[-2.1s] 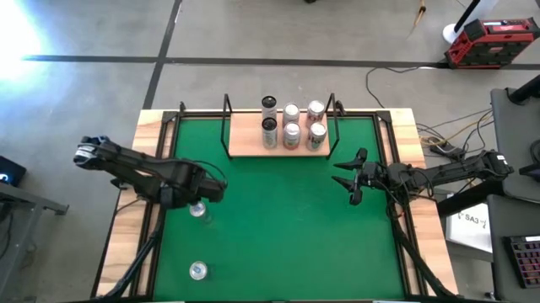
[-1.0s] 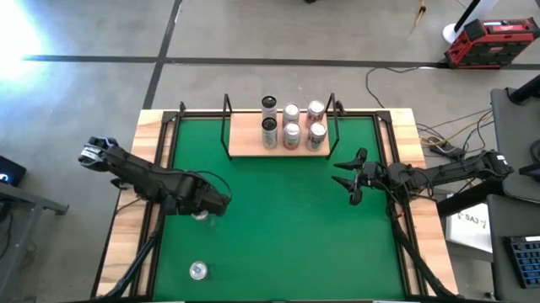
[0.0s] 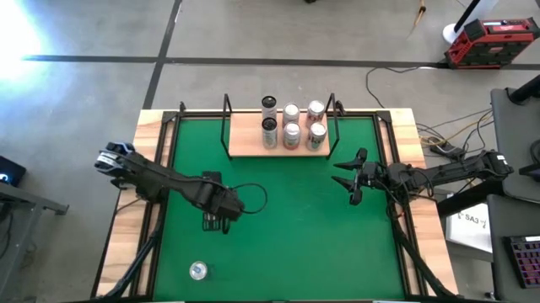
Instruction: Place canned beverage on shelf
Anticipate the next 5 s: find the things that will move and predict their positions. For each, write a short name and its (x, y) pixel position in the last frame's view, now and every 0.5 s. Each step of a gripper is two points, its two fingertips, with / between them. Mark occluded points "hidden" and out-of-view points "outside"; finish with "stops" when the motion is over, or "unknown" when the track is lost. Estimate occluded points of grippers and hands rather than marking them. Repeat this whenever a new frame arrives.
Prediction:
robot's left gripper: (216, 196)/(216, 210) (238, 200)/(231, 213) (250, 205)/(240, 215) (256, 204)/(246, 214) (256, 205)/(246, 215) (257, 202)/(245, 218) (260, 192)/(261, 215) (247, 181)/(268, 191) (237, 182)/(259, 186) (241, 192)/(262, 196) (238, 202)/(260, 206)

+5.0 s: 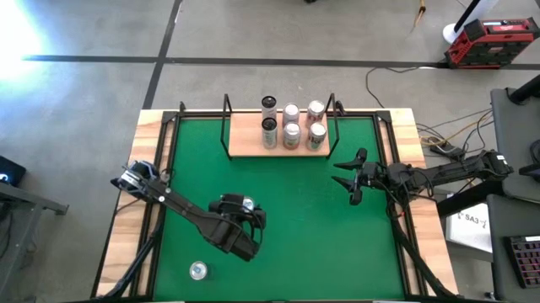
robot's left gripper: (238, 202)/(260, 206) (238, 205)/(259, 209) (240, 204)/(256, 205) (241, 199)/(253, 202) (242, 164)/(255, 165) (243, 141)/(255, 141) (242, 129)/(254, 127) (240, 125)/(252, 123) (237, 134)/(249, 131) stops

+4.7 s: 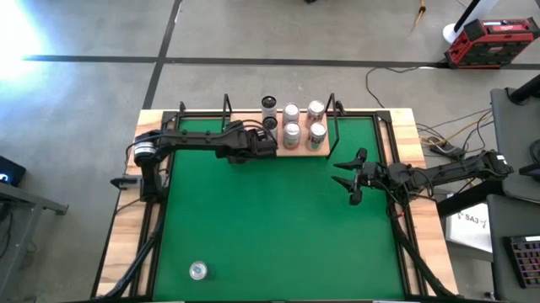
teal can with silver lid: hidden hidden (244, 141) (243, 141) (243, 142) (243, 142) (243, 142) (243, 137) (242, 123) (245, 116) (247, 118)
robot's left gripper: (236, 135)/(248, 132) (235, 137)/(251, 133) (234, 138)/(250, 135) (230, 137)/(247, 137) (232, 135)/(248, 136) (234, 135)/(251, 136) (236, 140)/(251, 141) (237, 137)/(249, 137) (235, 120)/(247, 121) (237, 113)/(249, 115) (241, 113)/(252, 116)

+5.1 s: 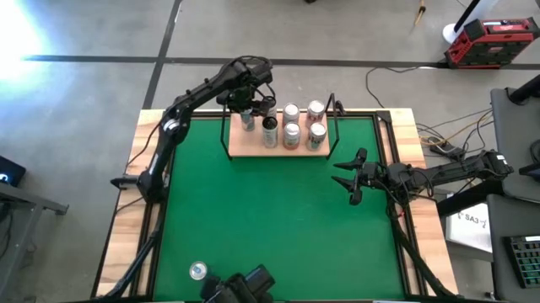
robot's left gripper: (241, 113)/(252, 116) (239, 111)/(250, 114) (239, 111)/(250, 113) (239, 112)/(252, 115) (240, 113)/(252, 116) (238, 112)/(253, 116) (237, 107)/(252, 111) (236, 111)/(252, 115) (205, 170)/(223, 172) (186, 226)/(205, 223) (188, 259)/(207, 255)

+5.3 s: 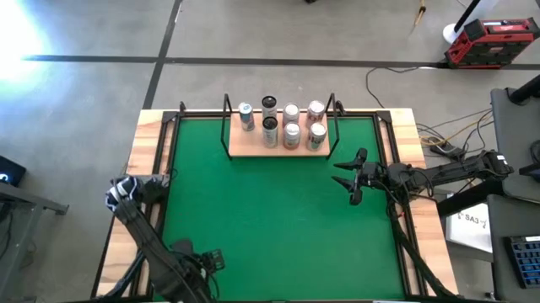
robot's left gripper: (188, 271)/(206, 265) (192, 278)/(208, 269) (194, 273)/(207, 267) (220, 236)/(233, 240) (248, 205)/(256, 216) (267, 189)/(269, 202) (270, 189)/(268, 203) (269, 189)/(268, 202) (269, 185)/(270, 204) (273, 172)/(290, 184) (263, 174)/(285, 171)

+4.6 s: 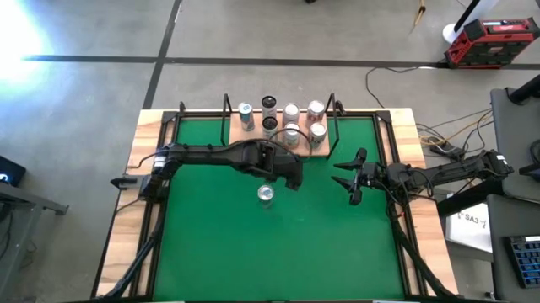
teal can with silver lid: (266, 196) (266, 196) (266, 196) (265, 196) (264, 195) (264, 195) (264, 195) (264, 195) (263, 195) (264, 181) (260, 164)
robot's left gripper: (272, 169)/(292, 177) (261, 178)/(282, 173) (262, 187)/(281, 179) (262, 187)/(276, 180) (263, 183)/(275, 179) (258, 183)/(275, 179) (253, 191)/(272, 187) (254, 195)/(272, 191) (258, 194)/(271, 192) (259, 185)/(272, 184) (247, 152)/(261, 151)

